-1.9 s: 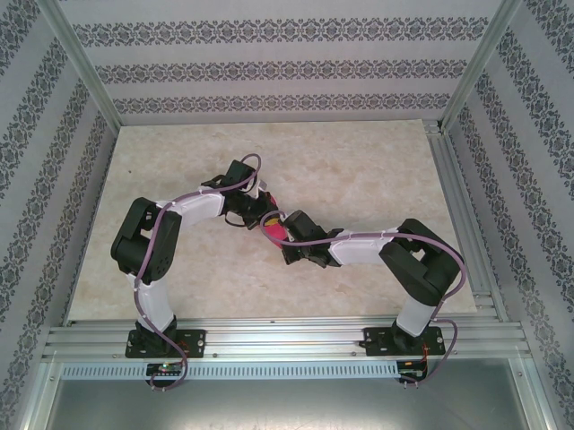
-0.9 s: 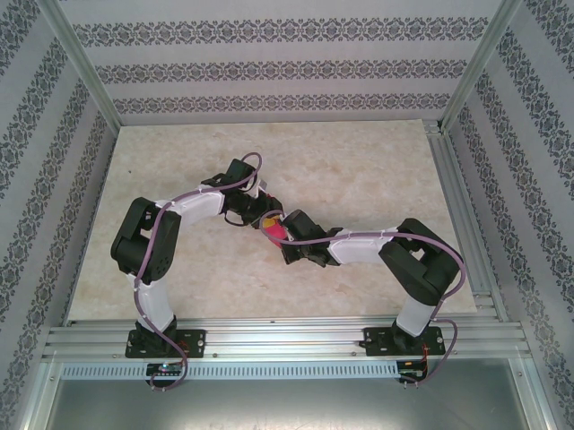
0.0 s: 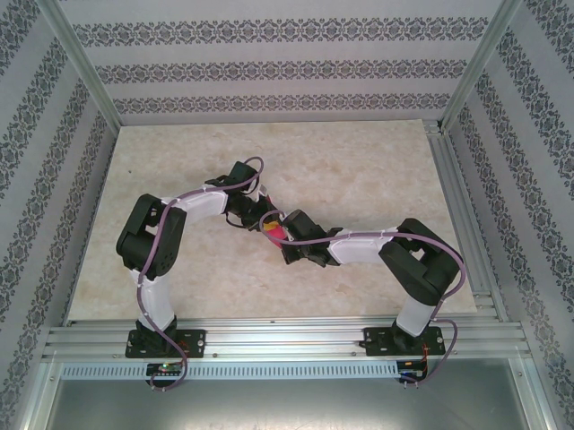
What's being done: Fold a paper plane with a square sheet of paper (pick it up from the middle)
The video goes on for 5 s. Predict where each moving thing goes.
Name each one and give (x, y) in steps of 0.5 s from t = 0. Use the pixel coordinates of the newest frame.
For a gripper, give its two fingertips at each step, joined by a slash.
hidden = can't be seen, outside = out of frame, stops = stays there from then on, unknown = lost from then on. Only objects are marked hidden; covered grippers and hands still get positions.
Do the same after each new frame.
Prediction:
pink folded paper: (273, 227) (273, 228) (271, 229) (267, 230) (263, 230) (262, 230) (261, 229) (259, 229) (257, 231) (256, 234) (252, 238)
robot's left gripper: (275, 227)/(280, 223) (276, 226)/(277, 225) (275, 227)/(276, 227) (269, 228)/(270, 227) (265, 228)/(266, 228) (266, 226)/(266, 226) (267, 225)/(267, 225) (264, 225)/(265, 225) (263, 228)/(263, 228) (260, 230)/(261, 230) (257, 234)/(257, 233)
robot's right gripper: (286, 247)/(286, 247) (285, 248)/(290, 246) (287, 241)/(289, 241) (282, 244)/(283, 244) (276, 245)/(277, 245) (273, 244)/(277, 246) (270, 246)/(277, 245) (272, 250)/(273, 250) (277, 248)/(280, 247) (278, 247)/(281, 246) (279, 238)/(284, 239)

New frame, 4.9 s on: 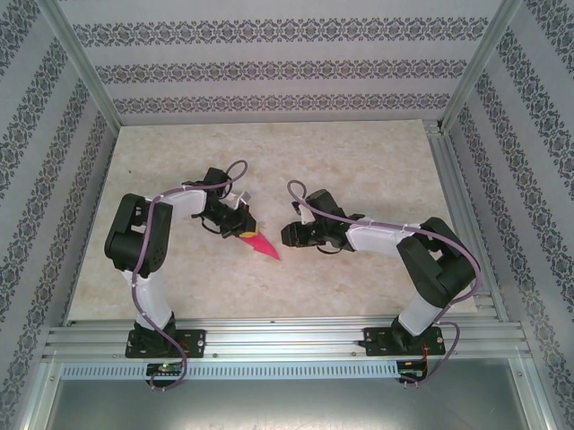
robot's left gripper: (257, 234)/(257, 233) (255, 237)/(255, 237) (251, 239)/(251, 239) (247, 243)/(247, 242) (246, 239)/(246, 239) (246, 239)/(246, 239) (247, 237)/(248, 236) (263, 226)/(263, 226) (261, 228)/(261, 228) (253, 232)/(254, 232) (253, 232)/(253, 232)
robot's right gripper: (281, 240)/(287, 239) (271, 243)/(271, 243) (260, 257)/(261, 257) (257, 256)/(258, 256) (255, 260)/(264, 259) (257, 261)/(261, 260) (262, 258)/(262, 258) (275, 251)/(277, 251) (272, 251)/(280, 250) (269, 242)/(274, 243) (266, 249)/(270, 250)

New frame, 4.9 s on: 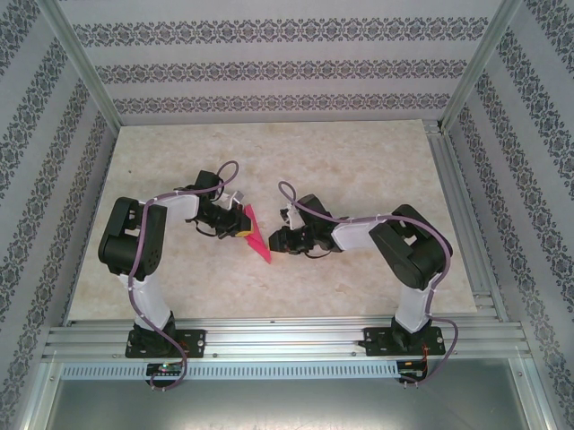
robot's left gripper: (253, 232)/(253, 232) (251, 233)/(251, 233) (248, 233)/(248, 232) (241, 224)/(253, 214) (233, 225)/(247, 212) (230, 231)/(245, 211) (239, 235)/(248, 223) (240, 230)/(254, 211) (235, 230)/(248, 215) (238, 223)/(245, 215) (258, 232)/(262, 229)
robot's right gripper: (267, 249)/(272, 250) (260, 253)/(265, 253) (261, 256)/(263, 255) (272, 251)/(272, 251) (276, 244)/(276, 244) (272, 249)/(272, 249) (269, 252)/(269, 252) (266, 253)/(269, 250) (267, 235)/(280, 234) (260, 237)/(272, 238) (266, 237)/(277, 239)

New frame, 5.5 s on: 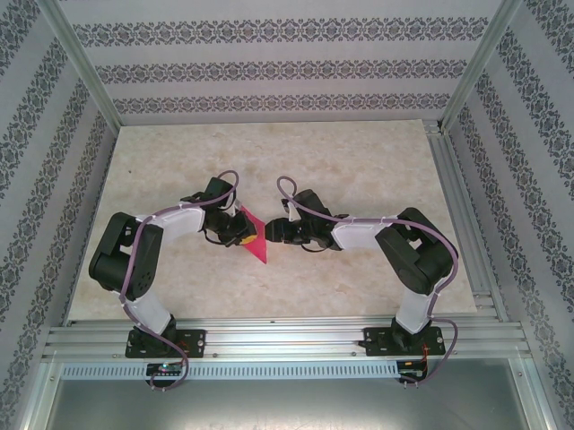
pink folded paper: (250, 233) (247, 238) (245, 239) (240, 241) (236, 244) (238, 242) (249, 237) stops
robot's left gripper: (253, 239)/(256, 237) (248, 246)/(250, 244) (244, 244)/(244, 243) (236, 248)/(237, 248) (235, 254)/(236, 254) (236, 254)/(237, 252) (239, 229)/(245, 223) (243, 236)/(248, 230) (243, 244)/(245, 242) stops
robot's right gripper: (265, 235)/(276, 236) (260, 240)/(272, 241) (258, 242)/(268, 243) (252, 247)/(263, 247) (245, 248)/(254, 249) (246, 250)/(246, 250) (261, 243)/(261, 243) (261, 244)/(261, 244) (255, 250)/(264, 249) (258, 257)/(264, 256) (259, 257)/(262, 256)

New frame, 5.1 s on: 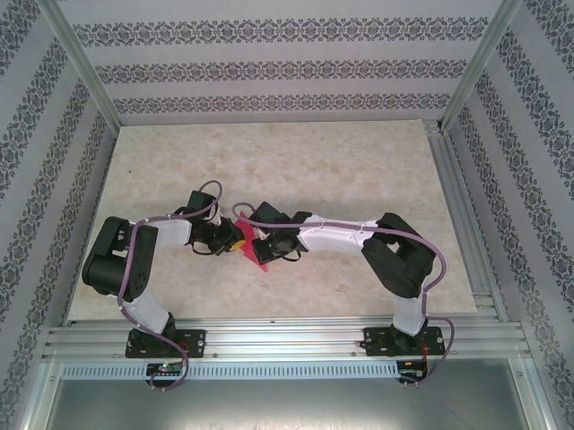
robot's left gripper: (243, 243)/(245, 241) (233, 235)/(241, 223) (233, 243)/(242, 225) (239, 244)/(246, 226) (241, 243)/(246, 231) (241, 241)/(245, 234) (240, 240)/(241, 239) (240, 241)/(240, 240) (236, 235)/(236, 235) (233, 240)/(234, 239) (233, 241)/(234, 240)
robot's right gripper: (260, 256)/(261, 256) (263, 256)/(263, 256) (260, 256)/(260, 256) (262, 256)/(262, 255) (260, 258)/(261, 258) (258, 259)/(261, 256) (253, 262)/(259, 257) (251, 254)/(260, 250) (255, 253)/(261, 253) (251, 256)/(258, 256) (249, 265)/(257, 264)

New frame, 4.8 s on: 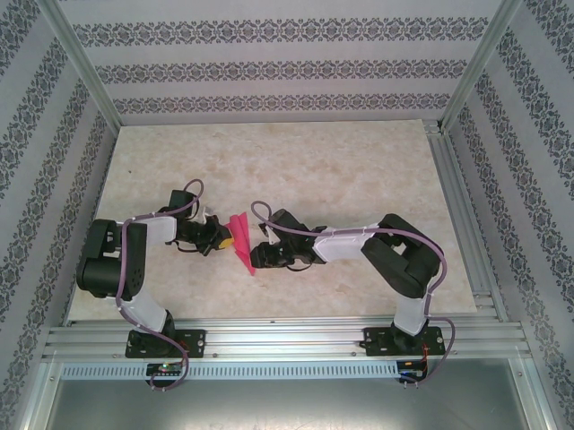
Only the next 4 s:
robot's left gripper: (233, 241)/(234, 240) (233, 242)/(233, 242) (232, 244)/(233, 244) (231, 245)/(234, 241) (218, 240)/(224, 230) (221, 223)/(224, 215) (233, 223)/(236, 217) (231, 221)/(236, 213) (237, 210)/(241, 203)

